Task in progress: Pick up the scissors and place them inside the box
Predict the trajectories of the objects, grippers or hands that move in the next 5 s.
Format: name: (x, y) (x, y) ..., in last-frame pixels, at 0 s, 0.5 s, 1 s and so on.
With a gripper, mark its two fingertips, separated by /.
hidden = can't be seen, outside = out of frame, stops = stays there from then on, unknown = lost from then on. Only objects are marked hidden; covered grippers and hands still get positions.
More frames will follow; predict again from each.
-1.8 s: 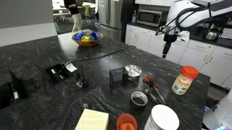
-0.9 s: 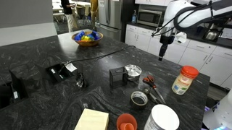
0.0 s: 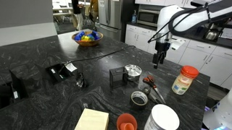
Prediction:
gripper: (161, 64)/(156, 68) (161, 65)/(156, 70) (162, 69)/(154, 72) (163, 72)/(152, 74) (163, 72)/(152, 74) (161, 77)/(150, 78) (162, 80)/(151, 81) (161, 78)/(150, 80) (162, 76)/(150, 77) (164, 77)/(152, 77) (167, 76)/(155, 76)

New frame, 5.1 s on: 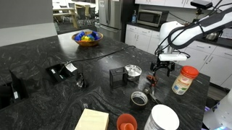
orange and black scissors: (153, 84) (153, 84) (153, 84) (153, 84) (154, 84) (155, 83) (154, 78) (157, 67) (152, 55) (142, 46) (132, 44)
gripper: (167, 76)/(155, 76) (169, 77)/(157, 78) (170, 78)/(157, 78) (170, 79)/(158, 79) (166, 80)/(160, 80) (163, 80)/(162, 80) (161, 75)/(160, 75) (165, 60)/(164, 60) (160, 47)/(159, 47) (149, 35)/(148, 35) (137, 33)/(136, 34)

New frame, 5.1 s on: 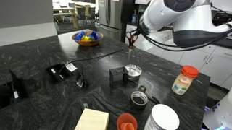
orange and black scissors: (131, 44) (130, 43) (127, 35) (121, 37) (118, 43) (119, 47) (120, 51) (119, 55) (119, 58) (118, 60) (115, 63)
gripper: (136, 33)/(136, 34) (136, 33)/(135, 33) (133, 23)/(132, 24) (126, 23)/(125, 24) (122, 29)/(121, 30) (123, 33)/(122, 34) (123, 38)/(123, 38) (121, 42)/(120, 42) (121, 44)/(120, 45) (124, 42)/(118, 48) (126, 40)/(115, 50)

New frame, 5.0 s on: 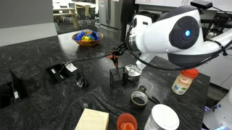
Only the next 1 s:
orange and black scissors: (115, 63) (116, 65) (117, 68)
gripper: (126, 40)/(115, 50) (131, 43)/(120, 53) (136, 50)/(125, 58)

